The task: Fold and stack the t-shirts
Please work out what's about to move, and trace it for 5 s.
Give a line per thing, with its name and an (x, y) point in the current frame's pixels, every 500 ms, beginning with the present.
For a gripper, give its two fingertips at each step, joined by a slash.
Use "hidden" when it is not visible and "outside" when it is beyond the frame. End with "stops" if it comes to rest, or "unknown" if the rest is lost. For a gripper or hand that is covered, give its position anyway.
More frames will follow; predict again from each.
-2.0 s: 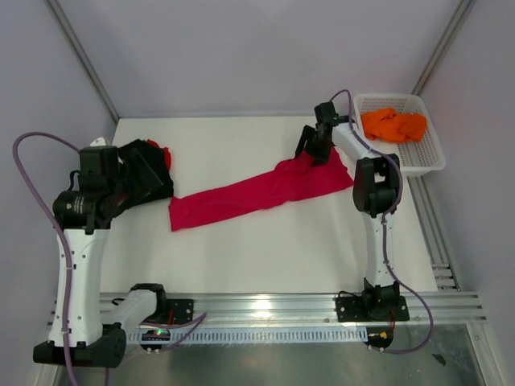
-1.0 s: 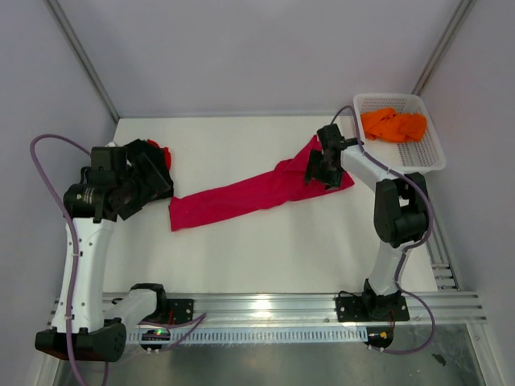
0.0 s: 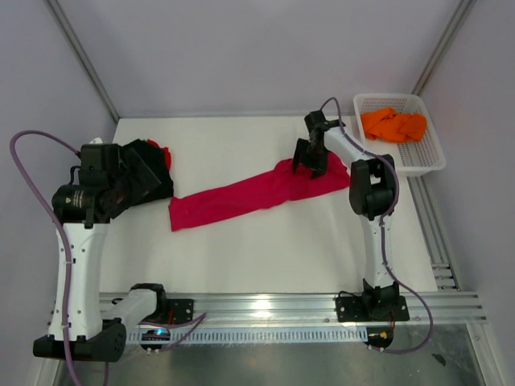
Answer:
crimson t-shirt: (268, 187) (259, 183) (251, 179) (249, 179) (249, 179) (249, 179) (249, 179) (249, 179) (250, 179) (252, 181) (259, 187)
robot's left gripper: (129, 202)/(156, 182) (122, 201)/(150, 180) (122, 209)/(150, 188) (131, 219)/(158, 198) (136, 214)/(162, 193) (134, 213)/(159, 192) (131, 218)/(157, 196) (128, 226)/(154, 204) (127, 227)/(154, 205) (128, 227)/(154, 205) (133, 224)/(159, 202)
robot's right gripper: (294, 173)/(310, 178) (284, 163)/(299, 169) (270, 155)/(284, 161) (251, 151)/(267, 150) (225, 204)/(240, 202) (181, 227)/(195, 223) (176, 231)/(189, 227) (163, 212)/(176, 208) (178, 218)/(192, 213) (183, 220)/(198, 215) (205, 236)/(221, 230)

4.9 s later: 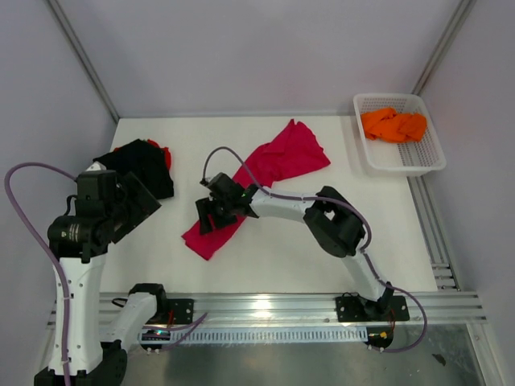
crimson t-shirt: (257, 185) (274, 202) (288, 217) (288, 217) (288, 217) (288, 217) (286, 217) (278, 214) (273, 211) stops
robot's left gripper: (132, 224)/(158, 203) (143, 207)/(168, 187) (146, 196)/(171, 177) (150, 201)/(174, 182) (150, 206)/(174, 187) (143, 206)/(169, 187) (142, 207)/(168, 187) (134, 211)/(159, 190) (132, 219)/(156, 196) (141, 223)/(164, 200) (145, 220)/(167, 197)
robot's right gripper: (202, 234)/(217, 228) (245, 263)/(262, 258) (271, 279)/(289, 275) (245, 211)/(264, 207) (278, 164)/(296, 165) (275, 163)/(293, 165) (283, 167)/(299, 171) (267, 160)/(282, 164) (258, 156)/(273, 161) (272, 144)/(289, 146) (269, 195)/(287, 194)

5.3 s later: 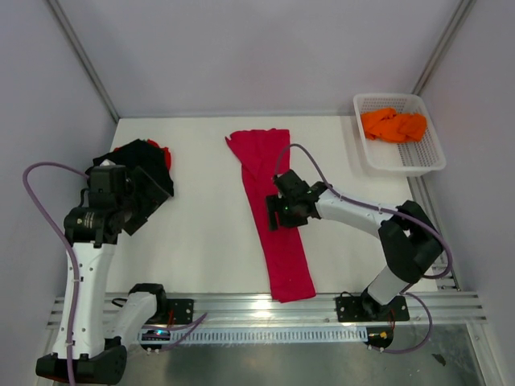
crimson t-shirt: (273, 211) (273, 211) (263, 208) (258, 207) stops
robot's left gripper: (147, 217)/(169, 195) (146, 217)/(169, 194) (145, 216)/(168, 193) (145, 215)/(168, 192) (157, 218)/(179, 198) (168, 224)/(190, 205) (170, 219)/(191, 200) (168, 212)/(190, 194) (166, 212)/(188, 194) (166, 217)/(188, 199) (188, 253)/(205, 233)
robot's right gripper: (270, 229)/(288, 226) (270, 240)/(288, 238) (255, 239)/(273, 236) (246, 239)/(264, 236) (252, 233)/(275, 229) (276, 278)/(295, 279) (277, 282)/(292, 288) (265, 283)/(279, 290) (263, 284)/(276, 290) (272, 292)/(274, 294) (272, 295)/(272, 295)

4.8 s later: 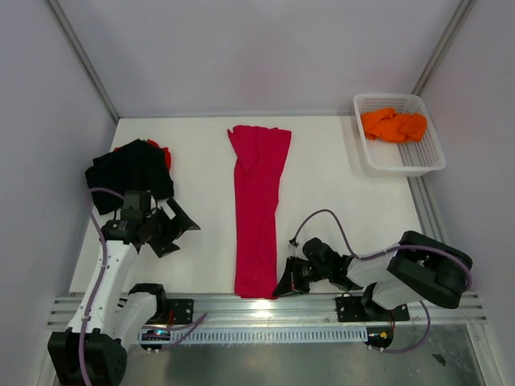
crimson t-shirt: (257, 207) (257, 207) (256, 207) (256, 207) (256, 207) (256, 207) (256, 207) (256, 207) (258, 197) (259, 185) (259, 176)
robot's left gripper: (179, 246)/(198, 227) (200, 268)/(215, 248) (201, 270)/(214, 249) (221, 237)/(238, 220) (223, 271)/(244, 258) (217, 286)/(238, 273) (236, 285)/(237, 285) (237, 284)/(237, 284) (239, 277)/(239, 277) (251, 245)/(251, 245) (248, 223)/(248, 223)
robot's right gripper: (273, 295)/(273, 295) (270, 295)/(270, 295) (267, 295)/(267, 295) (266, 295)/(266, 295) (267, 295)/(267, 295) (267, 295)/(267, 295) (267, 295)/(267, 295) (267, 294)/(267, 294) (268, 286)/(268, 286) (267, 251)/(267, 251) (273, 212)/(273, 212)

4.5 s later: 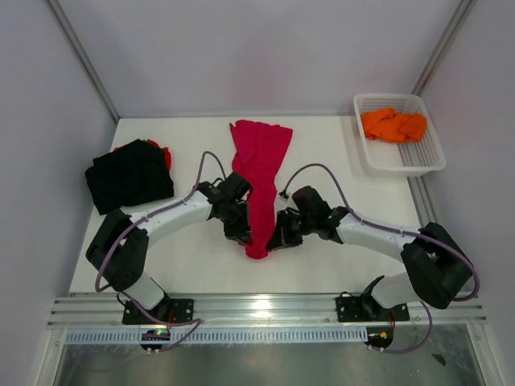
crimson t-shirt: (259, 184) (259, 175) (259, 169) stops
robot's left gripper: (251, 243)/(251, 243) (248, 219)/(248, 219) (245, 193)/(245, 193) (247, 189)/(247, 189) (245, 180)/(245, 180) (233, 182)/(234, 181) (240, 200)/(241, 199) (245, 188)/(246, 188) (240, 174)/(258, 165) (233, 187)/(256, 177) (215, 179)/(240, 171)
robot's right gripper: (268, 248)/(268, 248) (273, 208)/(273, 208) (276, 190)/(276, 190) (278, 183)/(278, 183) (278, 177)/(281, 177) (283, 186)/(293, 188) (282, 189)/(291, 191) (280, 193)/(289, 195) (279, 194)/(288, 197) (279, 199)/(287, 202) (270, 212)/(278, 214)

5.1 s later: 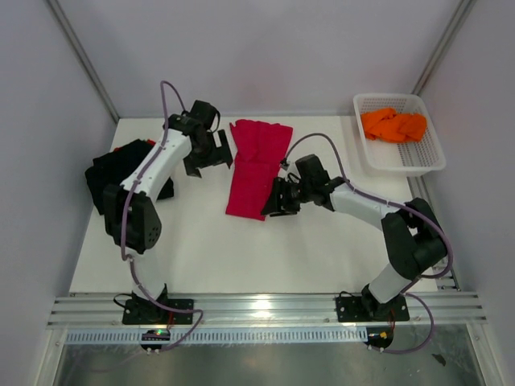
crimson t-shirt: (257, 167) (257, 167) (257, 167) (257, 167) (257, 167) (257, 167) (257, 167) (259, 183) (262, 197) (266, 207) (266, 208)
robot's left gripper: (203, 176)/(229, 167) (185, 177)/(213, 168) (185, 179)/(213, 170) (182, 178)/(211, 169) (178, 178)/(207, 169) (173, 178)/(203, 169) (168, 183)/(197, 173) (168, 187)/(197, 178) (176, 186)/(205, 178) (213, 244)/(236, 227) (220, 266)/(239, 247)
robot's right gripper: (262, 213)/(270, 214) (263, 229)/(274, 233) (257, 217)/(266, 222) (262, 222)/(272, 229) (258, 219)/(268, 226) (253, 214)/(263, 220) (257, 217)/(258, 218) (258, 223)/(259, 223) (278, 256)/(279, 256) (285, 265)/(286, 265) (285, 266)/(285, 266)

